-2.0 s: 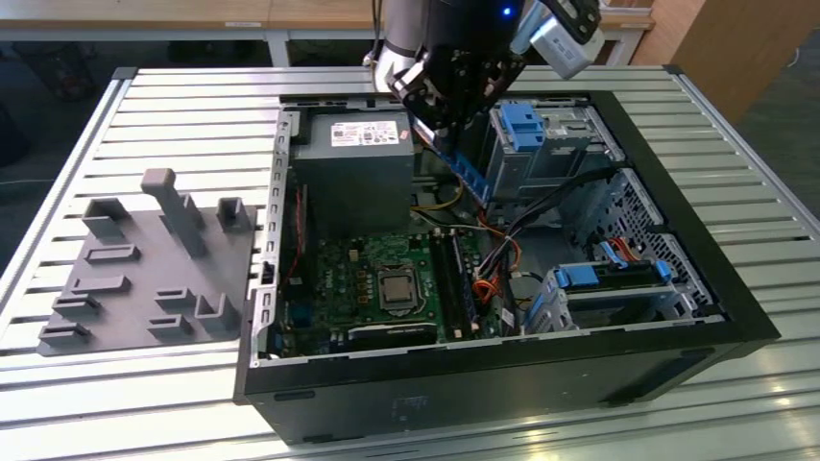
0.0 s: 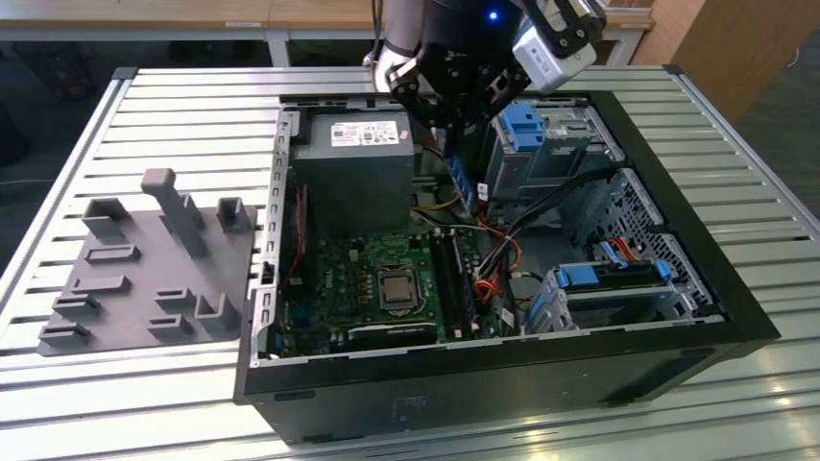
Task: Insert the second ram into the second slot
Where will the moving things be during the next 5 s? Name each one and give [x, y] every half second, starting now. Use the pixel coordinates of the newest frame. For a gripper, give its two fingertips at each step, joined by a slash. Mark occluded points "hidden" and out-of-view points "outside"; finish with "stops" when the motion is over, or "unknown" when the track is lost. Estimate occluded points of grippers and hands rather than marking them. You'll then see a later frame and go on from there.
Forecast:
blue RAM stick: [454, 169] [454, 170] [454, 172] [454, 174] [453, 176] [452, 177] [452, 179] [452, 181] stops
robot gripper: [447, 158]/[455, 155] [447, 158]/[455, 157] [447, 160]/[454, 158] [446, 161]/[454, 160] [446, 164]/[454, 162] [446, 166]/[454, 165] [446, 169]/[454, 168] [446, 171]/[454, 170] stops

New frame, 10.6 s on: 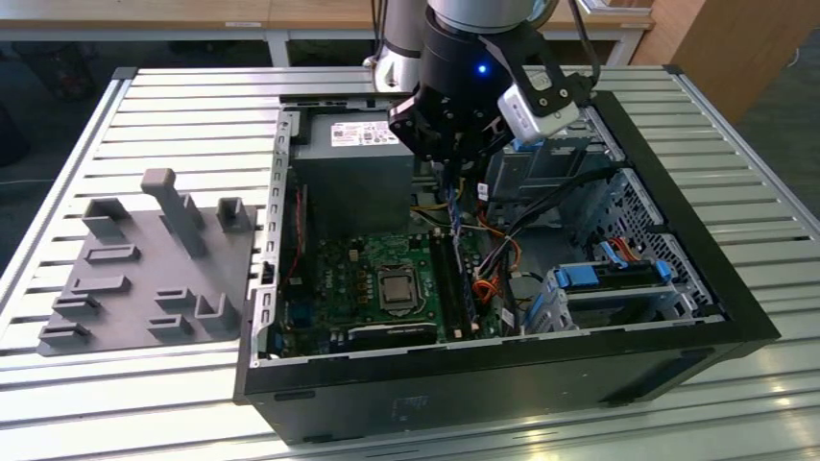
blue RAM stick: [452, 204] [452, 204] [452, 206] [452, 207] [452, 210] [452, 213] [452, 214] stops

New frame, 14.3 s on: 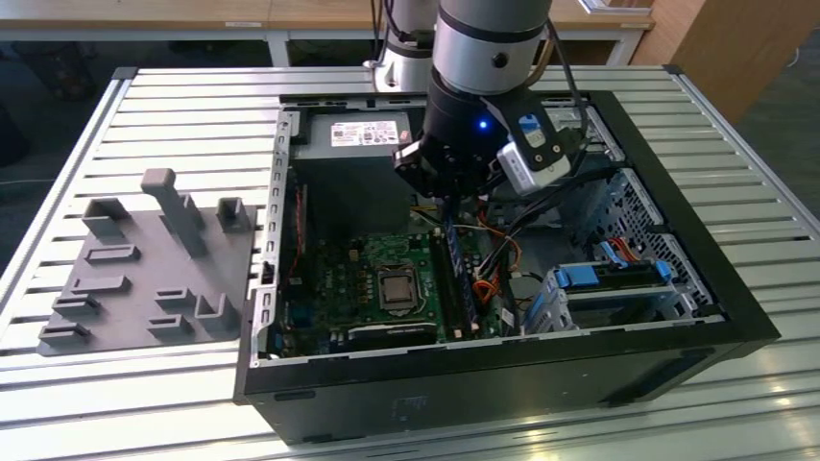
blue RAM stick: [454, 245] [454, 245] [454, 246] [454, 247] [454, 248] [454, 249] [454, 250] [454, 254] [454, 258] [454, 263] [455, 267]
robot gripper: [446, 230]/[454, 229] [446, 231]/[454, 230] [446, 232]/[454, 231] [446, 233]/[454, 232] [446, 234]/[454, 233] [446, 235]/[454, 234] [446, 236]/[454, 234] [446, 240]/[454, 238] [446, 244]/[454, 242] [447, 248]/[454, 247] [447, 252]/[455, 251]

